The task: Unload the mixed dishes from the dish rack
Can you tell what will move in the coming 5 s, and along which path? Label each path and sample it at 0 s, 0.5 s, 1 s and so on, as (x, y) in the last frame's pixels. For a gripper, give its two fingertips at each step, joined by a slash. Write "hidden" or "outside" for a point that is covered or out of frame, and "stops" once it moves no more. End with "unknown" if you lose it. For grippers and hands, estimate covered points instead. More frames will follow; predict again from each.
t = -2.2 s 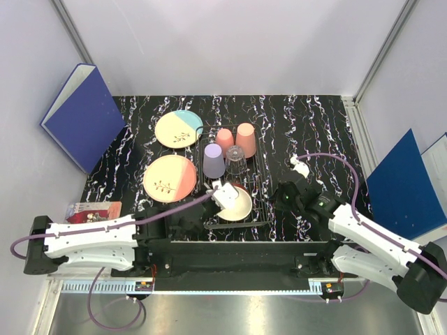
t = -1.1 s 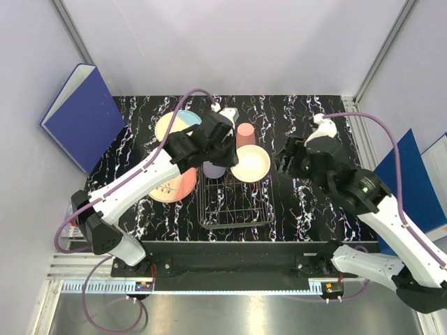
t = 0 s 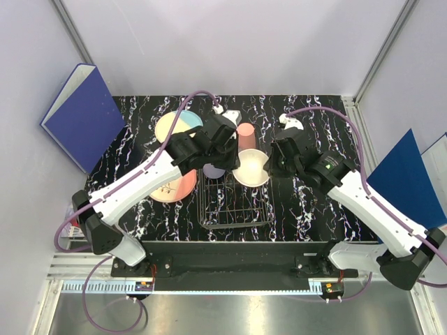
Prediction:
brown bowl with cream interior: (251, 167) (274, 151) (316, 107) (333, 117) (326, 121) (326, 121) hidden (327, 121) stops
lavender cup: (214, 161) (214, 161) (214, 161) (214, 161) (214, 161) (214, 161) (214, 161) (214, 161) (214, 161) (215, 161) (215, 140)
robot's left gripper: (237, 163)/(238, 163) (195, 140)/(222, 139) (170, 164)/(195, 163) (160, 179)/(185, 176) (167, 178)/(192, 175) (169, 179)/(193, 176) (168, 178)/(193, 176) (198, 151)/(223, 156) (202, 153)/(226, 156) (208, 153)/(223, 155) (197, 135)/(214, 137)
robot's right gripper: (268, 167)/(268, 167) (285, 156)/(285, 156) (333, 115)/(333, 115) (344, 129)/(344, 129) (337, 132)/(337, 132) (333, 121)/(343, 135) (260, 94)/(277, 101) (271, 147)/(289, 151) (280, 162)/(298, 166) stops

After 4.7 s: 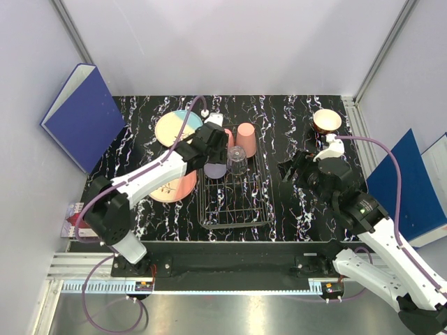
lavender cup: (215, 161) (214, 128) (253, 154) (260, 152) (266, 149) (327, 139) (330, 153) (337, 163) (337, 162) (337, 161) hidden
robot's left gripper: (207, 153)/(223, 155) (195, 124)/(211, 127) (232, 144)/(236, 148) (235, 143)/(235, 149) (234, 146)/(237, 152) (196, 148)/(207, 146) (185, 161)/(198, 157) (187, 169)/(202, 163) (188, 170)/(203, 165) (191, 170)/(206, 167) (195, 158)/(216, 156)
robot's right gripper: (279, 165)/(297, 168) (277, 165)/(293, 168) (280, 168)/(285, 164) (267, 168)/(273, 164) (267, 161)/(267, 161) (317, 131)/(317, 131) (323, 146)/(323, 146) (329, 157)/(329, 157) (327, 156)/(330, 158) (334, 133)/(338, 137) (296, 133)/(312, 142)

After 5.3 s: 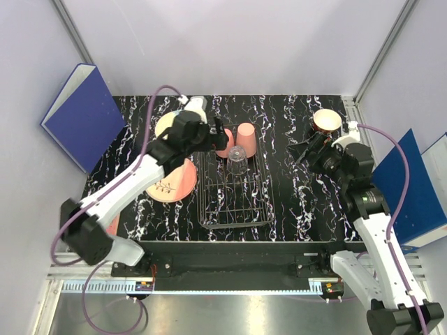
clear drinking glass: (237, 161) (237, 161) (237, 161) (238, 160) (236, 146) (243, 137) (256, 142) (262, 147) (287, 118) (291, 100) (291, 125)
robot's left gripper: (204, 139)/(227, 138) (219, 153)/(242, 153) (226, 156)/(248, 156) (233, 156)/(248, 156) (223, 142)/(239, 143) (237, 138)/(242, 138) (243, 138)/(246, 139) (249, 143)/(252, 143) (198, 127)/(216, 125) (174, 154)/(196, 150) (178, 165)/(201, 161)
robot's right gripper: (288, 147)/(305, 154) (288, 152)/(305, 157) (286, 153)/(303, 159) (284, 157)/(301, 162) (284, 157)/(300, 162) (281, 157)/(289, 156) (275, 149)/(281, 150) (262, 153)/(262, 153) (281, 118)/(281, 118) (286, 99)/(286, 99) (281, 122)/(281, 122)

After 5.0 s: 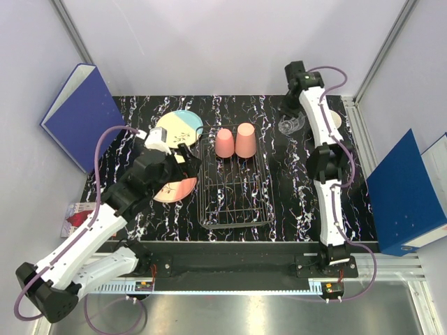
clear drinking glass: (291, 124) (284, 136) stops
tall salmon cup: (245, 140) (245, 140) (245, 140) (245, 140) (245, 140) (245, 140) (246, 142) (245, 139) (245, 126) (258, 135) (261, 139)
robot's left gripper: (178, 164)/(200, 160) (182, 168)/(204, 165) (183, 171)/(205, 167) (185, 161)/(208, 158) (215, 135)/(238, 135) (239, 126)/(260, 128) (240, 130)/(260, 132) (238, 134)/(252, 136) (232, 110)/(248, 112) (242, 124)/(249, 124) (246, 126)/(250, 126)
robot's right gripper: (283, 120)/(283, 120) (278, 134)/(278, 134) (273, 133)/(280, 136) (267, 90)/(291, 99) (266, 142)/(287, 146) (269, 154)/(289, 157) (269, 156)/(289, 160) (269, 156)/(289, 160) (274, 155)/(293, 158) (269, 158)/(280, 157) (264, 154)/(273, 153)

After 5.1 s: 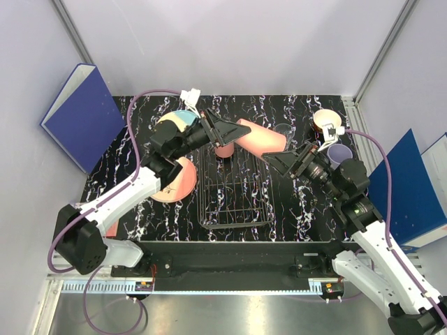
tall salmon cup: (261, 140) (262, 144) (298, 152) (329, 175) (325, 193) (322, 193) (321, 190) stops
robot's left gripper: (246, 127)/(250, 127) (242, 130)/(248, 130) (187, 136)/(205, 133) (178, 157)/(197, 154) (184, 165)/(202, 161) (184, 167)/(202, 163) (186, 168)/(204, 164) (189, 169)/(207, 166) (188, 152)/(210, 151) (211, 129)/(233, 131) (216, 134)/(238, 137)
robot's right gripper: (264, 154)/(273, 152) (267, 154)/(267, 154) (312, 145)/(312, 145) (321, 172)/(321, 172) (315, 190)/(315, 190) (312, 188)/(312, 188) (313, 182)/(313, 182) (315, 172)/(319, 175) (304, 140)/(321, 155) (276, 150)/(293, 156) (270, 156)/(287, 160)

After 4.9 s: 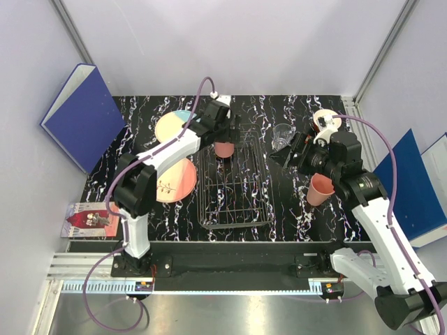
short pink cup: (224, 143) (222, 143) (220, 142) (239, 145) (247, 144) (266, 144) (308, 145) (320, 158) (323, 175) (330, 182) (336, 190)
robot's left gripper: (215, 135)/(237, 137) (219, 136)/(233, 138) (204, 127)/(219, 127) (226, 138)/(233, 140) (232, 136)/(236, 138) (232, 141)/(236, 142) (193, 139)/(210, 139) (190, 156)/(207, 154) (193, 164)/(210, 161) (198, 170)/(214, 167) (199, 170)/(215, 167)
robot's right gripper: (271, 156)/(288, 160) (269, 156)/(286, 161) (278, 153)/(293, 158) (265, 159)/(271, 161) (257, 156)/(261, 157) (251, 152)/(251, 152) (303, 139)/(303, 139) (316, 148)/(316, 148) (314, 169)/(314, 169) (319, 175)/(319, 175) (330, 186)/(330, 186)

